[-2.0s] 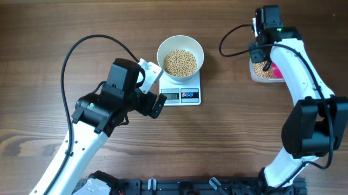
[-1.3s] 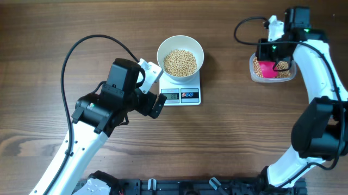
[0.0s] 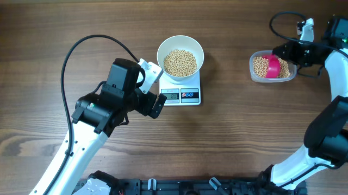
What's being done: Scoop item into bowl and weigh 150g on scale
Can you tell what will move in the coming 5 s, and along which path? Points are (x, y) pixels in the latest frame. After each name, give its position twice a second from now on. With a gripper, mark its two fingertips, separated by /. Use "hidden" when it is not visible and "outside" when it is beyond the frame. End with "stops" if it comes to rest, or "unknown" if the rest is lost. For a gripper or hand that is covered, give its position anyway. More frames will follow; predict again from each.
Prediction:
pink measuring scoop: (274, 64) (276, 65) (276, 64) (280, 63) (283, 60) (279, 51) (222, 37) (192, 32) (180, 33) (182, 34) (183, 30)
right gripper: (273, 53)/(273, 50) (282, 54)/(281, 52) (284, 55)/(283, 52) (293, 55)/(292, 53) (302, 55)/(302, 52) (301, 48)/(301, 45) (243, 25)/(242, 22) (209, 19)/(208, 16) (194, 25)/(193, 21) (193, 28)/(193, 24) (193, 28)/(194, 25)

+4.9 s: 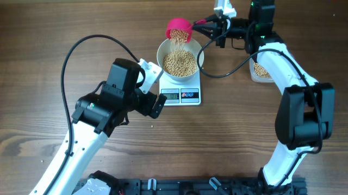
pink measuring scoop: (183, 30) (183, 30) (190, 28) (207, 22) (224, 17) (207, 21) (183, 35) (180, 51) (177, 62) (177, 65) (182, 51)
white bowl of beans: (180, 58) (180, 58) (180, 58) (180, 58) (180, 58) (180, 58) (181, 53) (182, 47) (180, 57) (180, 60) (180, 60)
right gripper: (193, 28)/(194, 24) (193, 29)/(194, 25) (201, 26)/(202, 22) (222, 18)/(222, 15) (244, 11)/(243, 7) (221, 17)/(221, 14) (190, 35)/(190, 31) (188, 52)/(188, 49) (185, 62)/(185, 58) (185, 63)/(184, 60) (189, 51)/(188, 48)

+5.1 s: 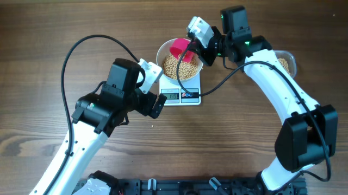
pink measuring scoop: (183, 49) (186, 49) (184, 51) (202, 45) (220, 37) (252, 33) (287, 44) (283, 43) (266, 34) (264, 46) (262, 58)
right gripper: (190, 49)/(189, 45) (194, 49)/(194, 45) (193, 50)/(192, 46) (215, 42)/(214, 39) (235, 35)/(234, 32) (267, 32)/(267, 29) (297, 43)/(297, 40) (290, 42)/(290, 39) (275, 34)/(276, 30) (276, 46)/(277, 43) (276, 58)/(278, 55)

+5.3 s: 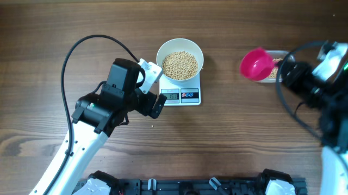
pink measuring scoop: (260, 65) (273, 81) (274, 67) (276, 69) stops
right gripper: (277, 66)/(278, 63) (285, 89)/(287, 87) (289, 73)/(291, 71) (285, 73)/(288, 71) (255, 77)/(267, 74) (216, 87)/(219, 83) (217, 86)/(225, 80) (227, 88)/(256, 75) (235, 95)/(266, 86) (243, 102)/(276, 96) (243, 102)/(276, 96)

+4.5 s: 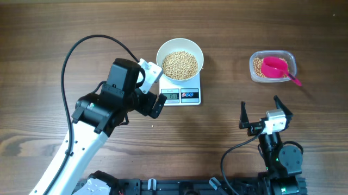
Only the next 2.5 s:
left gripper: (147, 70)/(165, 96) (147, 70)/(165, 96) (147, 70)/(165, 96) (106, 99)/(137, 109) (100, 99)/(129, 102) (102, 102)/(129, 104)

